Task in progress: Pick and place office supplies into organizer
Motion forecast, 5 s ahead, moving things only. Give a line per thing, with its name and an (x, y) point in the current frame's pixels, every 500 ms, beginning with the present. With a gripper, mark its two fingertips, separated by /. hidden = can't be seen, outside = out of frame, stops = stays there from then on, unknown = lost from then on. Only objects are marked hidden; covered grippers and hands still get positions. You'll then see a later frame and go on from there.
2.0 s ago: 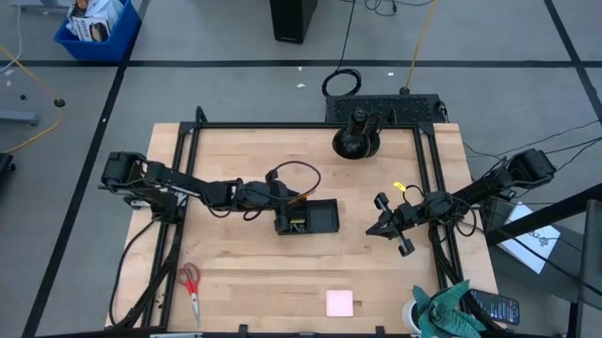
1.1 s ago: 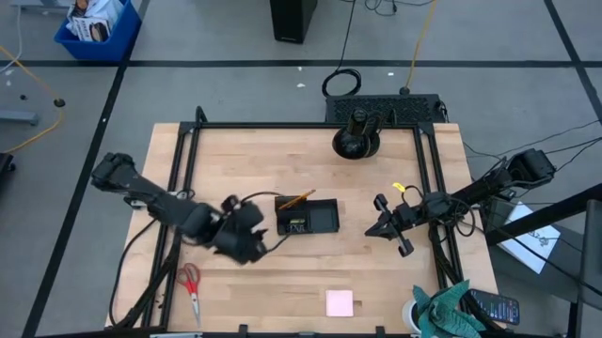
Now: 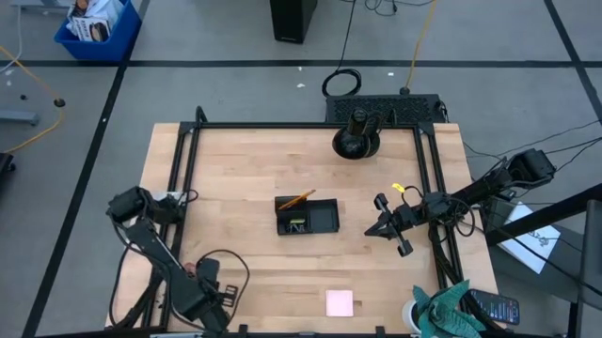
red-handled scissors: (192, 289) hidden hidden hidden hidden (242, 281) (245, 291) (248, 296) (247, 301) stops
robot's left gripper: (206, 288)/(207, 288) (188, 279)/(189, 279) (192, 276)/(193, 277) (200, 276)/(201, 276) (213, 276)/(213, 276) (254, 274)/(254, 274) (254, 290)/(255, 291) (261, 295)/(261, 295) (263, 303)/(263, 304) (265, 291)/(266, 295) (262, 285)/(267, 298)

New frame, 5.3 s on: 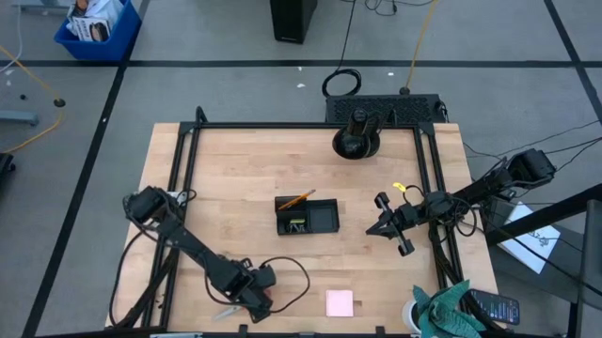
orange pencil: (297, 199) (297, 199) (297, 199) (297, 199) (297, 199) (297, 199) (297, 199) (297, 199) (294, 199) (290, 198) (285, 198)
red-handled scissors: (247, 301) (248, 302) (254, 295) (268, 269) (287, 236) (300, 216) (297, 208) (294, 200) stops
robot's left gripper: (259, 288)/(263, 301) (258, 291)/(261, 299) (271, 285)/(272, 287) (285, 265)/(285, 266) (296, 229)/(297, 231) (319, 209)/(319, 210) (315, 194)/(315, 195) (303, 190)/(303, 192) (300, 197)/(301, 199) (303, 199)/(303, 201) (299, 196)/(300, 198)

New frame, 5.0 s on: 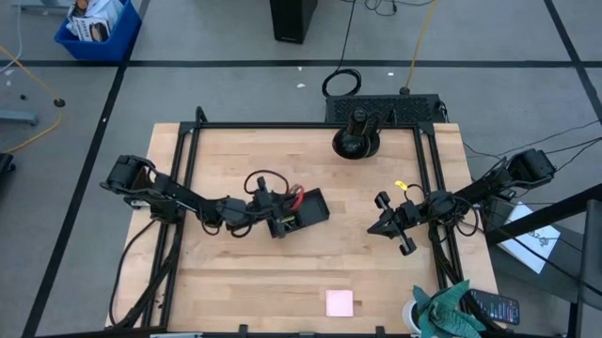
orange pencil: (285, 198) (282, 197) (280, 196) (277, 197) (274, 198) (272, 199) (272, 200) (272, 200) (272, 200) (272, 197) (273, 193)
red-handled scissors: (290, 202) (287, 200) (284, 198) (281, 198) (281, 201) (281, 201) (281, 199) (281, 199) (281, 199) (281, 196) (280, 193)
black desk organizer: (296, 213) (294, 213) (291, 212) (289, 212) (287, 213) (286, 213) (285, 213) (285, 213) (285, 213) (284, 210) (283, 205)
robot's left gripper: (299, 196)/(300, 198) (296, 195)/(297, 197) (294, 190)/(296, 191) (287, 191)/(288, 192) (287, 193)/(289, 197) (287, 193)/(292, 201) (289, 210)/(292, 218) (282, 253)/(282, 253) (273, 242)/(273, 242) (268, 232)/(268, 232) (266, 224)/(266, 224)

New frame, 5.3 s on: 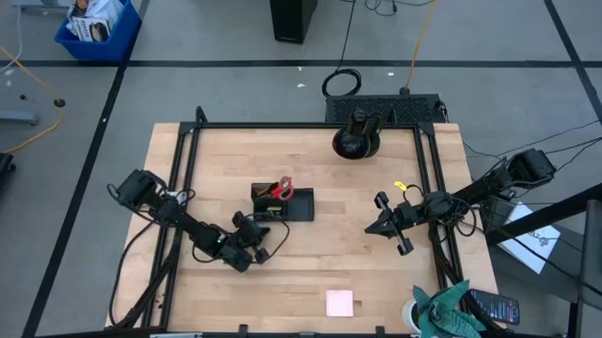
pink sticky note pad: (340, 303) (340, 303) (340, 303) (340, 303) (340, 303) (340, 303) (337, 297) (332, 285) (326, 271) (322, 262) (319, 261)
robot's left gripper: (270, 230)/(270, 230) (298, 262)/(298, 262) (311, 285)/(311, 286) (314, 286)/(314, 286) (323, 298)/(323, 299) (335, 306)/(335, 306) (333, 297)/(333, 297) (318, 278)/(318, 279) (312, 268)/(312, 268) (311, 258)/(311, 258) (320, 260)/(320, 262)
robot's right gripper: (365, 231)/(365, 231) (363, 239)/(363, 239) (355, 244)/(355, 244) (360, 258)/(359, 256) (355, 269)/(351, 254) (350, 251)/(349, 238) (349, 248)/(348, 235) (349, 248)/(348, 236) (354, 263)/(350, 250) stops

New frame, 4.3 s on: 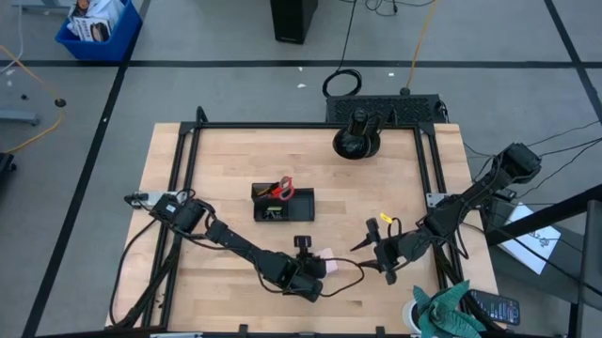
pink sticky note pad: (323, 262) (320, 261) (320, 261) (319, 261) (319, 262) (319, 262) (319, 262) (319, 262) (331, 245) (318, 218) (307, 201)
robot's left gripper: (309, 260)/(309, 260) (316, 259)/(316, 261) (321, 260)/(321, 262) (315, 255)/(315, 258) (309, 257)/(309, 259) (309, 259)/(309, 261) (312, 259)/(313, 261) (312, 259)/(312, 261) (305, 271)/(305, 273) (274, 286)/(275, 288) (267, 292)/(267, 294)
robot's right gripper: (355, 264)/(351, 251) (355, 264)/(351, 251) (352, 264)/(347, 252) (344, 274)/(338, 263) (332, 279)/(328, 269) (331, 271)/(327, 261) (333, 265)/(329, 256) (331, 260)/(331, 259) (329, 251)/(329, 251) (313, 225)/(313, 225) (301, 205)/(301, 205)

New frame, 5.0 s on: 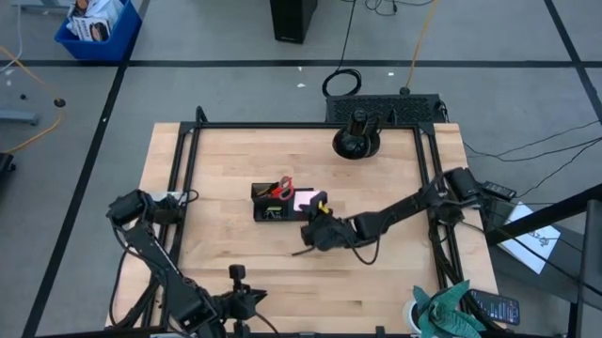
robot's left gripper: (267, 292)/(267, 294) (265, 291)/(265, 294) (265, 291)/(265, 294) (265, 291)/(265, 294) (263, 295)/(263, 298) (263, 295)/(263, 298) (263, 296)/(263, 298) (263, 296)/(263, 299) (267, 292)/(267, 295) (272, 281)/(272, 284) (297, 279)/(297, 281)
robot's right gripper: (301, 205)/(301, 205) (296, 203)/(296, 203) (293, 200)/(293, 200) (290, 206)/(290, 206) (291, 212)/(291, 211) (291, 216)/(290, 207) (291, 224)/(290, 214) (295, 226)/(293, 216) (292, 224)/(291, 213) (325, 218)/(325, 217) (355, 218)/(355, 218)

